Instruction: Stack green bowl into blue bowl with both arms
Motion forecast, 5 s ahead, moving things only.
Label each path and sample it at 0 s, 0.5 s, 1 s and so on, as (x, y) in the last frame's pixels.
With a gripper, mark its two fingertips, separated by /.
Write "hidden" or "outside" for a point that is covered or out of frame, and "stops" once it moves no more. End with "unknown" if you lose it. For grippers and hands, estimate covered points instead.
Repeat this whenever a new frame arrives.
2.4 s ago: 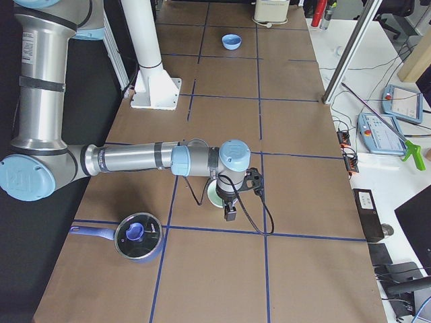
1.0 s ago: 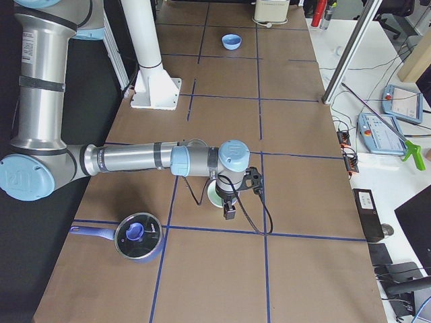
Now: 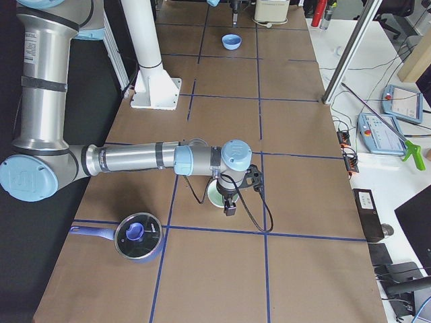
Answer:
blue bowl: (232, 42) (232, 42) (232, 42) (233, 54) (235, 70) (237, 87) (237, 90) stops
left gripper: (230, 215)/(230, 209) (230, 215)/(230, 209) (230, 215)/(230, 209) (230, 214)/(230, 208) (230, 214)/(230, 208) (230, 214)/(230, 208) (230, 213)/(230, 207) (230, 211)/(230, 205) (229, 215)/(229, 208) (227, 222)/(228, 215) (226, 227)/(226, 219)
right gripper: (234, 27)/(234, 24) (234, 32)/(234, 29) (234, 38)/(234, 34) (234, 51)/(234, 48) (234, 67)/(234, 64) (234, 83)/(234, 80) (235, 85)/(234, 82) (236, 86)/(235, 83) (238, 81)/(236, 77) (240, 76)/(237, 72) (242, 71)/(237, 68)

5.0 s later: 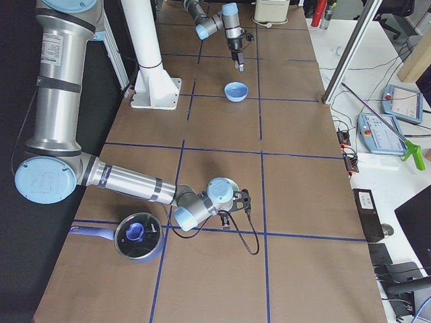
green bowl: (224, 192) hidden (232, 118) (233, 110) (234, 99) (236, 89) stops
left gripper: (226, 228)/(226, 220) (225, 213)/(226, 207) (232, 151)/(232, 147) (234, 124)/(234, 120) (235, 111)/(235, 107) (236, 99)/(236, 95) (234, 100)/(234, 95) (232, 103)/(232, 98) (237, 128)/(237, 122) (247, 165)/(247, 160) (246, 195)/(245, 189)
right gripper: (242, 71)/(237, 68) (242, 71)/(237, 68) (239, 65)/(234, 62) (238, 59)/(233, 57) (236, 54)/(232, 52) (235, 48)/(232, 48) (235, 48)/(232, 47) (236, 48)/(232, 48) (235, 44)/(233, 43) (235, 37)/(234, 35) outside

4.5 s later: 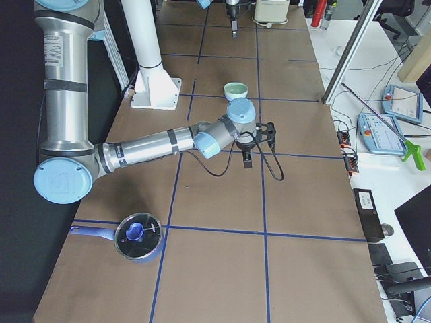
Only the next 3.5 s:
left gripper: (248, 168)/(247, 162) (245, 196)/(245, 191) (243, 225)/(242, 219) (240, 233)/(240, 227) stops

